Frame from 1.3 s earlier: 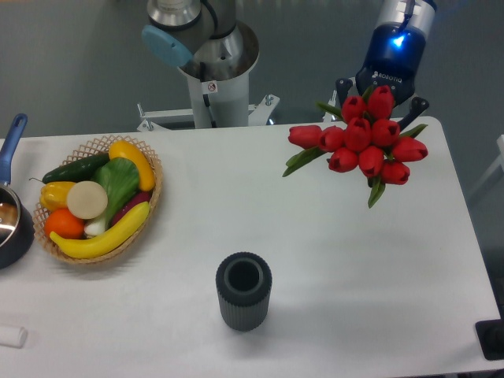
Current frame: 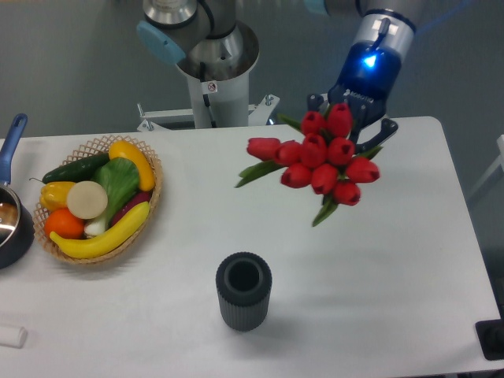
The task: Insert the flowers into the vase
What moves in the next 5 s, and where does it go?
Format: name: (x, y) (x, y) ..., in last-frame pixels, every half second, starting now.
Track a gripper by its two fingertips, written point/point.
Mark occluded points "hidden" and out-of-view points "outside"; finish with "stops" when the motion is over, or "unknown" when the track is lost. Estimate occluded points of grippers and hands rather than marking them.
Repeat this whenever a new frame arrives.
red tulip bouquet: (317, 159) (280, 169) (243, 178) (224, 195) (217, 212) (224, 238) (233, 259) (233, 272) (229, 281) stops
gripper: (336, 178)/(317, 170) (298, 189)/(280, 178) (262, 213)/(246, 200) (240, 232)/(225, 217) (230, 242)/(216, 226) (238, 260)/(224, 244) (245, 276)/(232, 260) (247, 284)/(232, 267) (261, 292)/(230, 255) (288, 287)/(249, 249) (336, 245)/(289, 219)

